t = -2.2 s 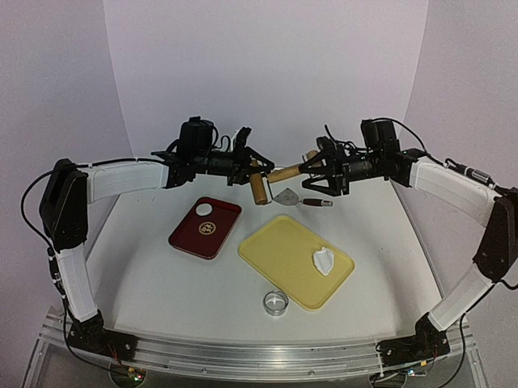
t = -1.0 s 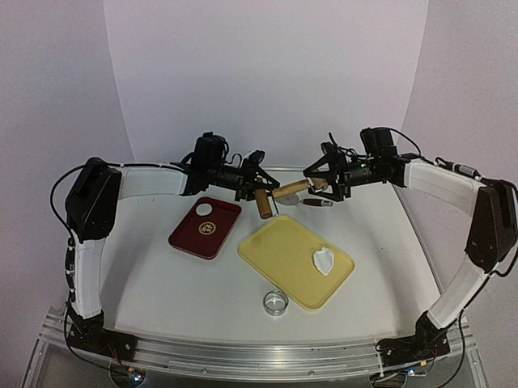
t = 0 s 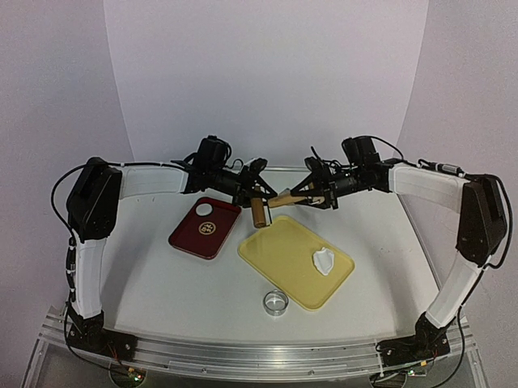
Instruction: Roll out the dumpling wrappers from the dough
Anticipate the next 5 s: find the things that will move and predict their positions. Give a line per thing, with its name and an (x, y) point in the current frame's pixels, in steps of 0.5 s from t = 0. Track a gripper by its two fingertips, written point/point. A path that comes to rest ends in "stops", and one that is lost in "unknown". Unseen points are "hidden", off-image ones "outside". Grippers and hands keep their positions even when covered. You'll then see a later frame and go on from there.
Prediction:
wooden dough roller: (283, 202) (321, 220) (340, 239) (337, 251) (332, 251) (328, 251) (324, 250) (313, 240) (304, 216) (323, 230) (322, 240)
white dough sheet: (324, 261) (324, 261) (323, 261) (322, 262) (319, 261) (316, 261) (316, 261) (315, 263) (312, 270) (304, 272) (304, 272)
metal ring cutter: (275, 303) (275, 303) (275, 303) (275, 303) (275, 303) (275, 303) (275, 303) (273, 304) (262, 308) (248, 311) (248, 311)
left gripper: (277, 195)/(271, 199) (263, 209)/(250, 216) (254, 231)/(238, 237) (249, 247)/(238, 250) (244, 247)/(240, 250) (243, 247)/(240, 250) (243, 247)/(240, 250) (243, 245)/(241, 249) (247, 238)/(244, 241) (254, 226)/(249, 230) (255, 232)/(246, 236)
right gripper: (291, 192)/(295, 202) (325, 210)/(332, 218) (343, 229)/(352, 236) (341, 240)/(349, 247) (337, 240)/(345, 247) (332, 240)/(341, 247) (328, 240)/(337, 247) (316, 230)/(325, 236) (308, 205)/(317, 210) (325, 219)/(335, 222) (324, 228)/(334, 231)

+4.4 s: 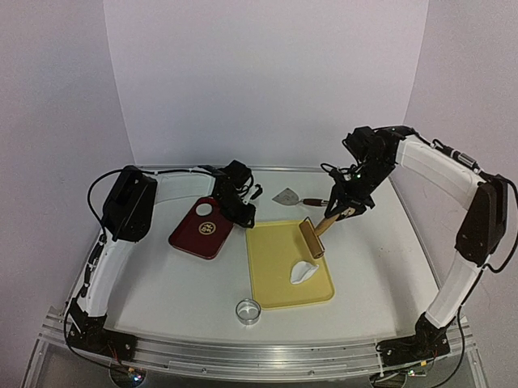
wooden dough roller: (323, 228) (322, 237) (322, 246) (322, 254) (323, 257) (318, 262) (313, 264) (308, 265) (302, 266) (297, 268) (291, 270)
white dough sheet: (303, 272) (304, 272) (304, 273) (305, 273) (305, 274) (303, 276) (301, 277) (298, 278) (295, 278) (292, 280) (288, 281)
left gripper: (253, 225)/(250, 228) (255, 231)/(247, 234) (256, 237)/(244, 241) (259, 240)/(244, 245) (261, 238)/(248, 244) (257, 238)/(250, 242) stops
right gripper: (325, 217)/(336, 220) (324, 225)/(334, 228) (323, 234)/(333, 237) (323, 242)/(332, 244) (323, 245)/(333, 248) (320, 250)/(330, 253) (315, 253)/(324, 256) (309, 254)/(319, 257) (304, 255)/(314, 258) (298, 257)/(308, 260) (291, 258)/(301, 261)

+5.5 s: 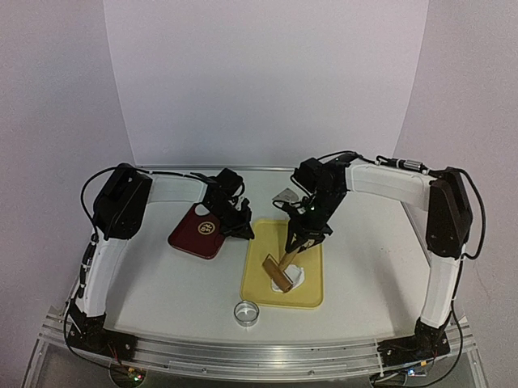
wooden dough roller: (287, 261) (297, 254) (302, 252) (303, 255) (295, 259) (279, 266) (303, 258) (299, 259) (292, 262) (291, 263) (299, 261)
right gripper: (287, 251)/(296, 253) (296, 243)/(306, 246) (301, 242)/(311, 245) (302, 246)/(312, 248) (296, 249)/(306, 252) (281, 255)/(291, 259) (306, 247)/(316, 251) (301, 248)/(311, 252) (294, 250)/(304, 254) (293, 252)/(303, 255) (299, 250)/(309, 253)

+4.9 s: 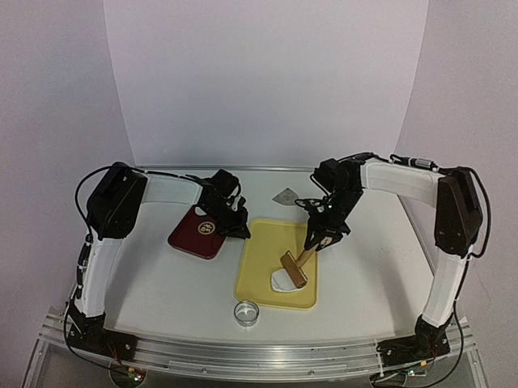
wooden dough roller: (304, 259) (300, 261) (296, 264) (288, 268) (288, 270) (307, 266) (316, 264) (306, 269) (295, 273) (289, 277) (311, 270)
white dough sheet: (288, 280) (285, 282) (285, 282) (283, 284) (284, 284) (294, 283) (296, 283) (291, 288) (287, 290) (288, 291) (303, 286)
right gripper: (305, 248)/(315, 251) (301, 251)/(311, 254) (297, 253)/(307, 257) (290, 257)/(300, 261) (290, 259)/(300, 263) (309, 256)/(319, 259) (319, 254)/(328, 258) (308, 258)/(318, 262) (297, 262)/(307, 265) (291, 265)/(301, 269) (314, 258)/(324, 262)

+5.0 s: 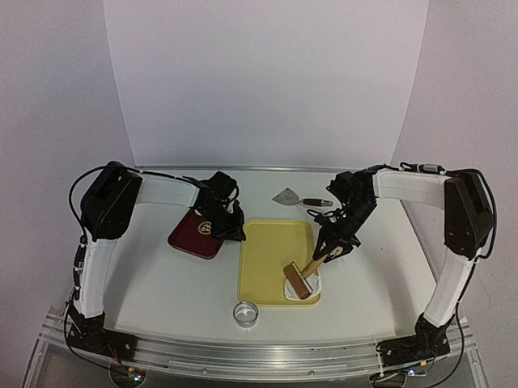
wooden dough roller: (310, 270) (314, 267) (308, 268) (290, 272) (286, 265) (298, 247) (312, 244) (313, 254) (311, 257) (302, 264) (286, 268)
white dough sheet: (303, 286) (302, 286) (299, 287) (292, 287) (287, 286) (287, 280) (287, 276) (287, 275) (286, 275) (285, 276) (280, 275)
right gripper: (313, 259)/(323, 263) (317, 256)/(327, 260) (312, 256)/(321, 261) (293, 260)/(303, 264) (287, 253)/(297, 257) (299, 236)/(309, 239) (312, 232)/(322, 236) (313, 243)/(323, 245) (311, 245)/(321, 248) (303, 253)/(313, 256) (287, 258)/(297, 261)

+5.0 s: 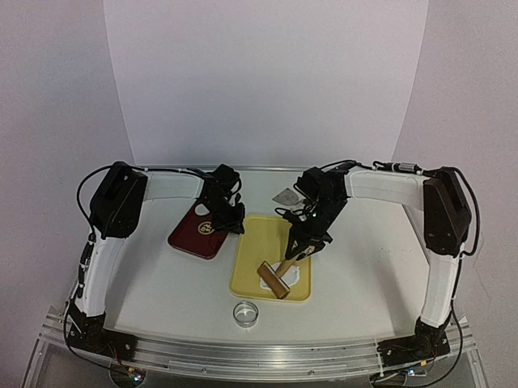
wooden dough roller: (286, 268) (291, 267) (303, 260) (312, 254) (314, 253) (305, 254) (297, 255) (298, 241) (316, 198) (354, 234) (350, 239)
white dough sheet: (280, 275) (284, 274) (293, 269) (296, 266) (294, 265) (286, 266) stops
left gripper: (244, 232)/(241, 234) (244, 232)/(241, 234) (244, 231)/(241, 234) (244, 230)/(241, 232) (244, 229)/(241, 232) (242, 227)/(238, 230) (240, 226)/(237, 229) (242, 225)/(236, 228) (246, 221)/(235, 225) (246, 187)/(225, 194) (224, 213)/(203, 221)
right gripper: (287, 258)/(296, 261) (292, 256)/(302, 260) (305, 249)/(315, 253) (316, 243)/(325, 248) (318, 241)/(327, 247) (308, 243)/(317, 247) (300, 244)/(309, 248) (300, 230)/(310, 234) (319, 189)/(329, 193) (359, 224)/(366, 231) (355, 231)/(363, 239)

